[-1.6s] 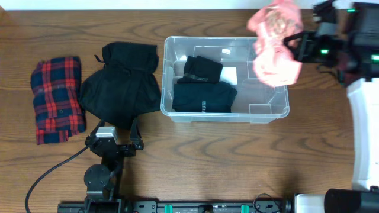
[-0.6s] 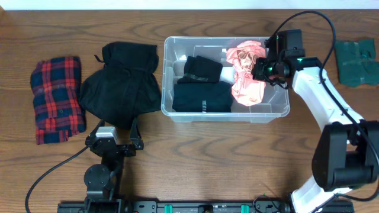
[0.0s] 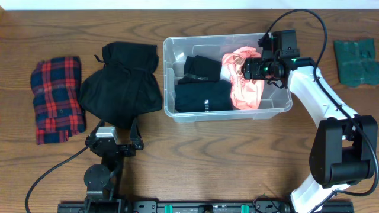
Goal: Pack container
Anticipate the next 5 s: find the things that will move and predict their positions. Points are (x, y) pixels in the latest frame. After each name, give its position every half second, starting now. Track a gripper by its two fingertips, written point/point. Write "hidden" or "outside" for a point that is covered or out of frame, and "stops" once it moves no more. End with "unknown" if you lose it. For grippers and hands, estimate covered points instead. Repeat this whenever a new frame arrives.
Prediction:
folded green garment: (356, 62) (356, 62) (356, 62) hidden (356, 62) (356, 62) (356, 62) (335, 75) (312, 80) (306, 79) (306, 79)
robot's right gripper: (243, 69)/(263, 70) (254, 57)/(261, 56) (248, 67)/(248, 67) (305, 45)/(309, 45) outside (374, 56)/(374, 56) (352, 71)/(352, 71) (330, 84)/(330, 84) (294, 85)/(294, 85) (322, 54)/(335, 60) (327, 67)/(345, 77)

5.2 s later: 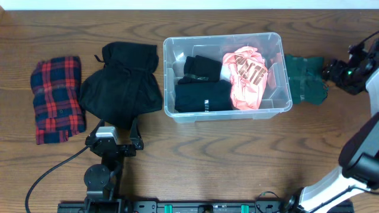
folded green garment: (306, 79) (303, 78) (300, 78) (311, 68) (287, 58) (271, 65) (261, 75) (250, 86) (251, 90) stops
robot's right gripper: (320, 73)/(338, 83) (305, 83)/(317, 90) (305, 86)/(305, 87) (317, 72)/(318, 72) (301, 57)/(302, 57) (270, 79)/(271, 79) (263, 88)/(264, 88) (255, 93)/(255, 93) (255, 96)/(265, 95) (254, 86)/(275, 81) (257, 73)/(257, 73)

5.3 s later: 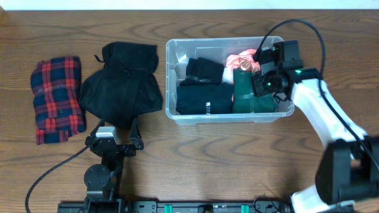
robot's left gripper: (108, 118)/(138, 119) (108, 118)/(138, 119) (108, 118)/(138, 119) (108, 118)/(138, 119) (108, 118)/(138, 119) (108, 118)/(138, 119) (108, 118)/(138, 119) (99, 108)/(132, 109) (83, 66)/(117, 66) (77, 54)/(109, 55) (80, 67)/(107, 68)
robot's right gripper: (255, 83)/(255, 83) (253, 80)/(255, 80) (296, 58)/(329, 58) (321, 63)/(358, 68) stops

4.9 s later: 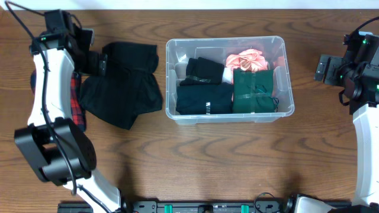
large black garment: (123, 85) (123, 85) (123, 85) (123, 85) (125, 86) (125, 87) (125, 87) (117, 78) (114, 51) (180, 43) (218, 57)
robot's left gripper: (78, 65)/(106, 67) (91, 71)/(115, 74) (92, 66)/(114, 73) (97, 72)/(118, 77) (100, 77)/(120, 81) (111, 80)/(118, 82) (113, 80)/(114, 80) (102, 66)/(103, 66) (101, 42)/(103, 43) (161, 25)/(162, 27) (206, 48)/(206, 50)

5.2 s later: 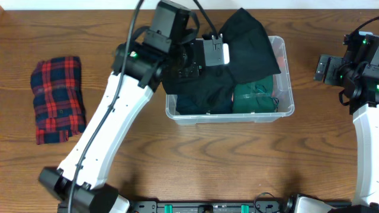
large black garment: (224, 64) (225, 69) (227, 73) (228, 77) (228, 78) (229, 80) (228, 79) stops
robot's left gripper: (208, 51)/(208, 53) (219, 60)/(219, 62) (220, 65)/(220, 67) (220, 68)/(220, 69) (223, 72)/(223, 74) (224, 74)/(224, 76) (226, 68)/(226, 85) (227, 39)/(232, 69) (175, 23)/(198, 43) (90, 43)/(121, 43) (14, 74)/(46, 62)

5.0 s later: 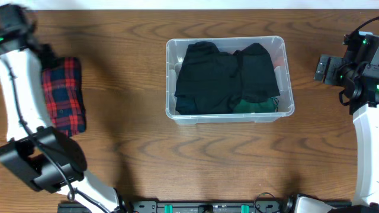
red and navy plaid garment: (58, 99) (58, 99) (58, 99) (58, 99) (61, 97) (65, 94) (69, 92) stops
robot's left gripper: (14, 74)/(46, 62) outside/(18, 95) (16, 122)/(17, 121) (30, 119)/(30, 119) (40, 118)/(41, 118) (50, 108)/(51, 108) (29, 97)/(36, 89) (32, 93)/(50, 80) (42, 95)/(59, 84) (48, 100)/(64, 88) (57, 96)/(63, 91)

